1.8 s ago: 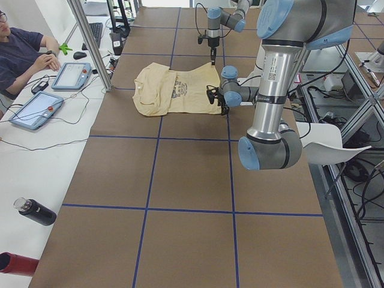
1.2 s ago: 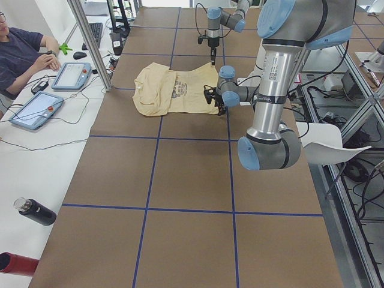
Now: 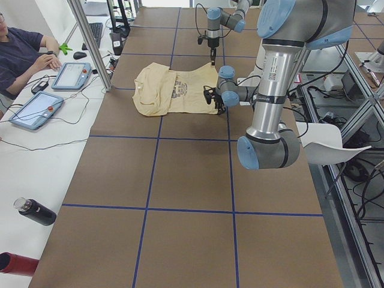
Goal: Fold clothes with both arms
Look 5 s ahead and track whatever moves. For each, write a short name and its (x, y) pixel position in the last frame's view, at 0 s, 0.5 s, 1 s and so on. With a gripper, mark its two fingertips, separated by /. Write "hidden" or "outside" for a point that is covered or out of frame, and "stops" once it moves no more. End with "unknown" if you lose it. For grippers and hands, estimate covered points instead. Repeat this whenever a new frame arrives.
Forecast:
pale yellow printed shirt: (177, 89) (177, 89) (177, 89) (177, 88) (181, 87) (187, 86) (186, 86) (177, 86) (175, 86) stops
robot's left gripper: (218, 115)/(216, 108) (218, 114)/(217, 110) (218, 111)/(218, 110) (219, 103)/(219, 103) (226, 98)/(226, 98) (238, 93)/(238, 93) (226, 87)/(226, 87) (194, 82)/(194, 82) (175, 92)/(175, 92) (162, 96)/(162, 95) (156, 102)/(155, 102)
robot's right gripper: (213, 65)/(213, 65) (213, 65)/(213, 65) (213, 65)/(213, 65) (214, 63)/(214, 63) (225, 59)/(225, 59) (232, 59)/(233, 59) (215, 53)/(215, 52) (194, 48)/(194, 47) (177, 49)/(177, 49) (170, 54)/(170, 54) (167, 58)/(167, 58)

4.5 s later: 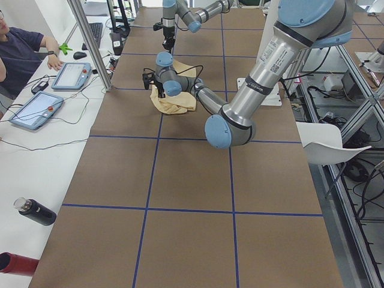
robot's left gripper: (161, 96)/(161, 96) (155, 102)/(155, 102) (155, 105)/(155, 105) (155, 101)/(155, 101) (156, 102)/(155, 96) (159, 102)/(157, 89) (160, 100)/(158, 87) (160, 98)/(158, 85) (159, 99)/(158, 86) stops
robot's right gripper: (170, 54)/(170, 54) (167, 59)/(167, 58) (166, 59)/(166, 59) (166, 60)/(166, 60) (164, 61)/(167, 59) (166, 57)/(172, 54) (182, 62)/(186, 58) (190, 68)/(194, 63) (192, 70)/(195, 66) (193, 71)/(195, 68) (194, 71)/(195, 70)

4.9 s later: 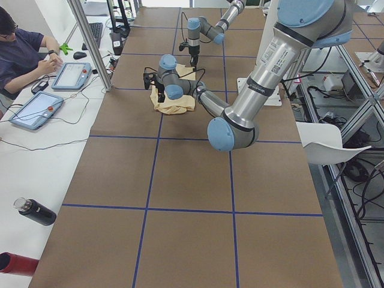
pale yellow printed shirt: (173, 88) (173, 87) (181, 81) (190, 75) (200, 71) (206, 70) (211, 71) stops
robot's left gripper: (159, 101)/(157, 88) (159, 101)/(157, 88) (159, 100)/(157, 87) (159, 100)/(158, 87) (160, 100)/(158, 87) (161, 100)/(159, 87) (162, 100)/(160, 87) (162, 98)/(161, 85) (178, 91)/(177, 77) (196, 88)/(194, 75) (205, 92)/(202, 79)
robot's right gripper: (194, 71)/(195, 70) (196, 69)/(196, 69) (201, 61)/(201, 61) (209, 54)/(209, 53) (224, 53)/(224, 53) (240, 60)/(240, 60) (244, 62)/(244, 61) (233, 62)/(237, 56) (214, 54)/(219, 49) (201, 46)/(205, 42) (192, 42)/(196, 39)

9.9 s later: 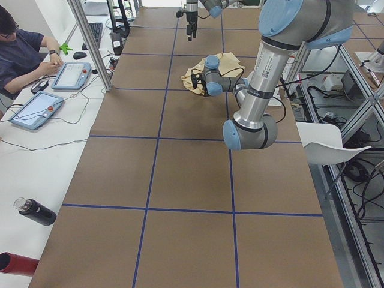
pale yellow printed shirt: (213, 73) (213, 73) (213, 73) (213, 73) (213, 73) (213, 73) (209, 74) (204, 77) (197, 81) (192, 83) (187, 85)
robot's left gripper: (205, 96)/(204, 90) (205, 96)/(203, 89) (206, 95)/(204, 88) (207, 95)/(205, 88) (206, 93)/(206, 91) (206, 91)/(206, 91) (199, 89)/(199, 88) (186, 89)/(186, 89) (172, 92)/(172, 91) (157, 94)/(157, 94) (152, 93)/(152, 93)

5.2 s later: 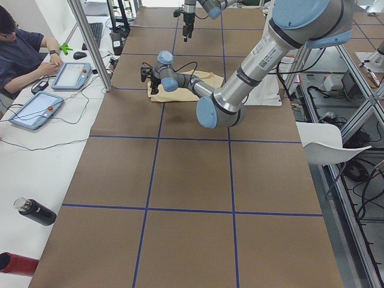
robot's left gripper: (152, 94)/(152, 89) (154, 95)/(153, 83) (164, 99)/(163, 85) (167, 100)/(166, 87) (167, 100)/(166, 87) (168, 100)/(167, 87) (168, 100)/(168, 87) stops
robot's right gripper: (186, 41)/(190, 38) (187, 46)/(189, 42) (196, 61)/(196, 55) (200, 72)/(199, 63) (204, 75)/(201, 66) (206, 78)/(203, 68) (207, 78)/(204, 69) (207, 78)/(204, 68) (205, 76)/(202, 66) (204, 74)/(201, 65) (203, 71)/(200, 62)

